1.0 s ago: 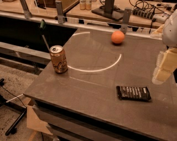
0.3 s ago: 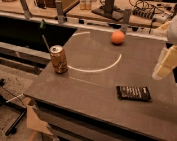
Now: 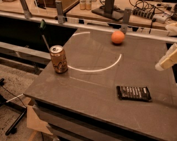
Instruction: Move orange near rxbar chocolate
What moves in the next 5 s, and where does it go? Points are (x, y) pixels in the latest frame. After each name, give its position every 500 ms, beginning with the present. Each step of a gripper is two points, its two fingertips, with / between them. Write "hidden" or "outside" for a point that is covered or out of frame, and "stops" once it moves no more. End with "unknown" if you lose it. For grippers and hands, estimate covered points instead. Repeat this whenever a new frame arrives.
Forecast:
white robot gripper with cream fingers: (158, 67)/(166, 28) (153, 62)/(166, 25) (148, 57)/(164, 25) (141, 53)/(161, 25) (135, 49)/(158, 26) (127, 48)/(148, 29) (118, 48)/(138, 32) (115, 46)/(134, 30) (112, 46)/(130, 30) (112, 44)/(121, 34) (110, 42)/(116, 34)

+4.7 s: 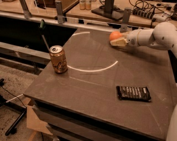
orange: (116, 38) (114, 36) (110, 36) (106, 38) (105, 39) (102, 42) (95, 49) (87, 58) (80, 65) (77, 66) (78, 67)
white robot gripper with cream fingers: (111, 43)/(118, 35) (109, 42)/(115, 33) (106, 42)/(112, 33) (102, 44)/(108, 35) (101, 45)/(107, 36) (98, 48)/(104, 39) (90, 56)/(97, 45) (81, 65)/(89, 54) (76, 72)/(83, 61) (72, 74)/(80, 63) (73, 78)/(88, 60)

